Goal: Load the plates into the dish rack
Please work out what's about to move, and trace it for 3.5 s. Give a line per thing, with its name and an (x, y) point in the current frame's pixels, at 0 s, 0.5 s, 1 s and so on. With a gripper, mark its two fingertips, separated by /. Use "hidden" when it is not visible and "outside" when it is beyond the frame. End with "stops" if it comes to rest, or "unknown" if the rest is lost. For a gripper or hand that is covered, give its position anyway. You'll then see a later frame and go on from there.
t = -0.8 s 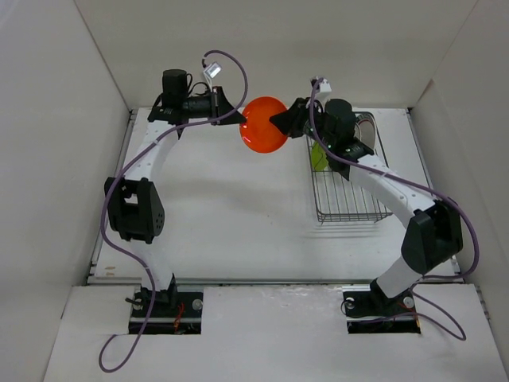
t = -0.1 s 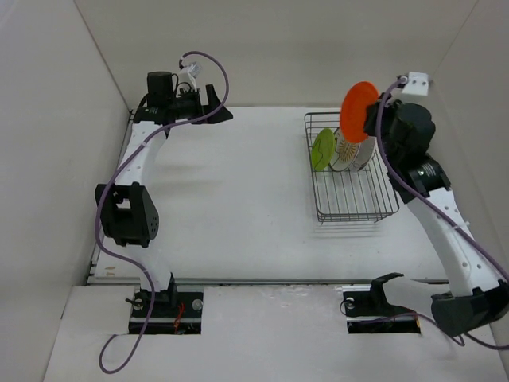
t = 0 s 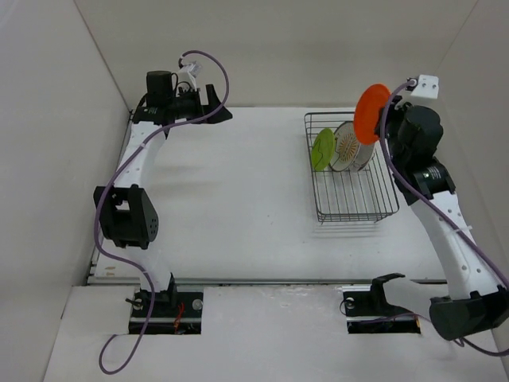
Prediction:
orange plate: (372, 114) (364, 121) (353, 129) (347, 131) (343, 135) (338, 143) (334, 147) (332, 149)
robot's left gripper: (212, 114)/(232, 115) (203, 107)/(225, 112) (202, 109)/(225, 115) (202, 110)/(225, 116) (203, 112)/(225, 117) (203, 111)/(225, 117) (202, 111)/(225, 117) (151, 93)/(183, 93)
robot's right gripper: (380, 108)/(384, 108) (372, 118)/(375, 118) (361, 121)/(364, 121) (352, 122)/(355, 121) (352, 124)/(354, 124) (343, 132)/(346, 132) (338, 128)/(361, 125) (369, 101)/(405, 103)

